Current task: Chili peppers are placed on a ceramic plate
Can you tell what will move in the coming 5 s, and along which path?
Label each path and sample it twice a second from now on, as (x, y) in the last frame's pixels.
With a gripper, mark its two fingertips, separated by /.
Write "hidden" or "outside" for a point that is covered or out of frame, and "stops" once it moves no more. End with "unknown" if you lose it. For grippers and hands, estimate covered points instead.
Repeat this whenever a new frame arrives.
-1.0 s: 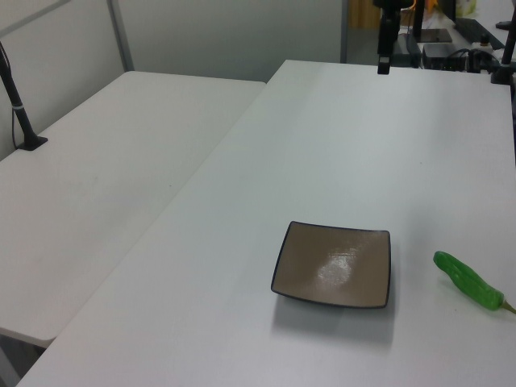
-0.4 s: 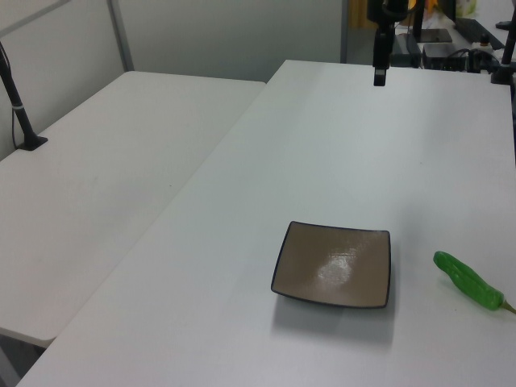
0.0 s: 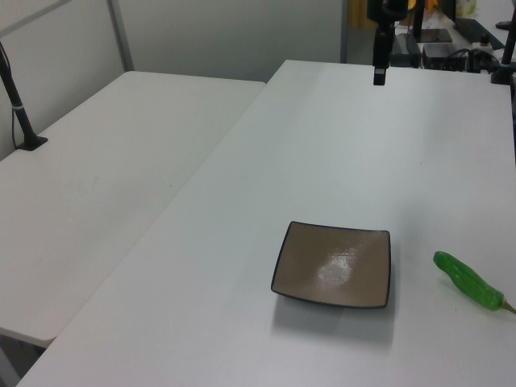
green chili pepper: (471, 282) (471, 282) (471, 282) (471, 282) (471, 282) (471, 282) (471, 282) (470, 282) (465, 275) (436, 241) (390, 212)
gripper: (383, 70)/(379, 85) (385, 74)/(384, 91) (413, 101)/(426, 121) (461, 160)/(480, 191) (474, 212)/(491, 245) (465, 248)/(477, 282) (462, 261)/(472, 294) (463, 269)/(471, 299) (461, 277)/(464, 290) (435, 233)/(437, 244) (390, 200)/(390, 209)

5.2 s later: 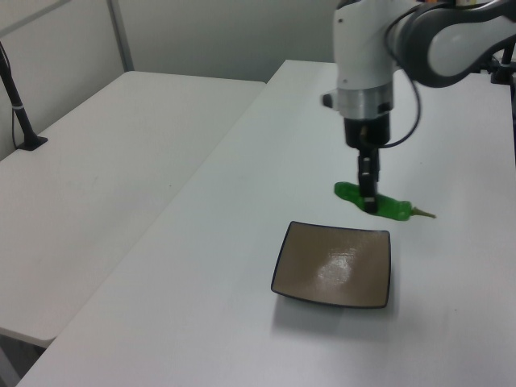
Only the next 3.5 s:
green chili pepper: (376, 203) (343, 231) (326, 254) (320, 264) stops
gripper: (373, 202)/(372, 211) (343, 232)/(340, 241) (322, 251)/(318, 260) (319, 260)/(313, 270) (321, 247)/(310, 270) (315, 231)/(304, 253) (361, 118)/(346, 137) (399, 61)/(382, 75)

